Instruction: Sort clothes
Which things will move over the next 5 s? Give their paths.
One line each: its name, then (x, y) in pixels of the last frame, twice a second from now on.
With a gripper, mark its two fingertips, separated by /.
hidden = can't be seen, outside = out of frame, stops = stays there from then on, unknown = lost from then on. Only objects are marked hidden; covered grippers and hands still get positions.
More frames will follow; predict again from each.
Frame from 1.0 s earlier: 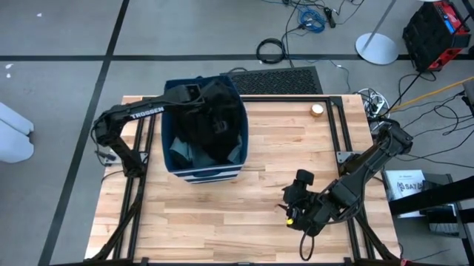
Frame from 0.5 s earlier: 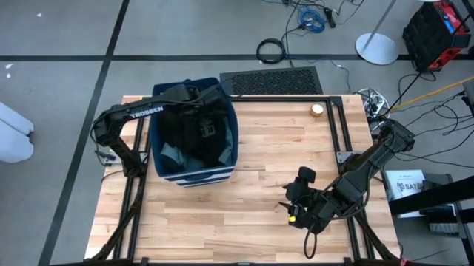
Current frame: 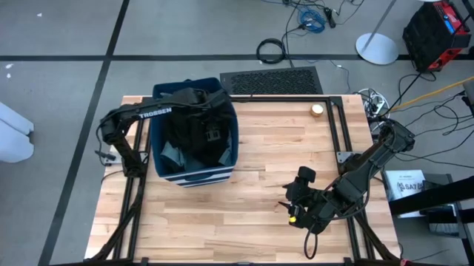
blue striped fabric basket: (194, 132) (200, 132) (206, 132) stops
black garment: (197, 129) (204, 129) (209, 129) stops
robot's left gripper: (214, 121)/(215, 127) (232, 122)/(233, 128) (243, 112)/(244, 119) (222, 113)/(223, 120) (214, 96)/(216, 104) (197, 105)/(199, 113) (187, 120)/(188, 128) (185, 135)/(184, 143) (185, 148)/(184, 157) (176, 200)/(170, 208) (183, 212)/(179, 218)
robot's right gripper: (280, 201)/(283, 187) (280, 201)/(283, 187) (279, 197)/(283, 183) (279, 197)/(283, 183) (279, 197)/(283, 183) (279, 197)/(282, 183) (278, 195)/(282, 182) (278, 189)/(283, 176) (279, 188)/(281, 175) (276, 188)/(276, 175) (275, 186)/(276, 173)

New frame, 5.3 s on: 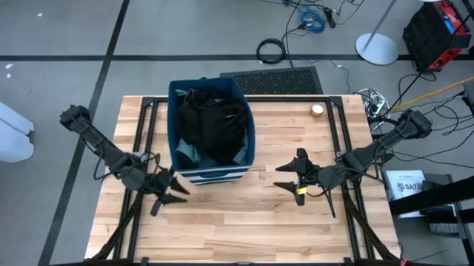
blue striped fabric basket: (210, 130) (215, 123) (214, 118) stops
black garment: (213, 127) (216, 120) (216, 112) stops
robot's left gripper: (191, 195)/(188, 203) (195, 171)/(195, 179) (188, 154)/(187, 162) (183, 156)/(183, 163) (184, 155)/(184, 162) (185, 157)/(185, 164) stops
robot's right gripper: (274, 183)/(275, 170) (273, 181)/(274, 167) (280, 169)/(282, 157) (281, 157)/(282, 146) (284, 155)/(286, 146) (288, 153)/(291, 144) (289, 169)/(289, 158) stops

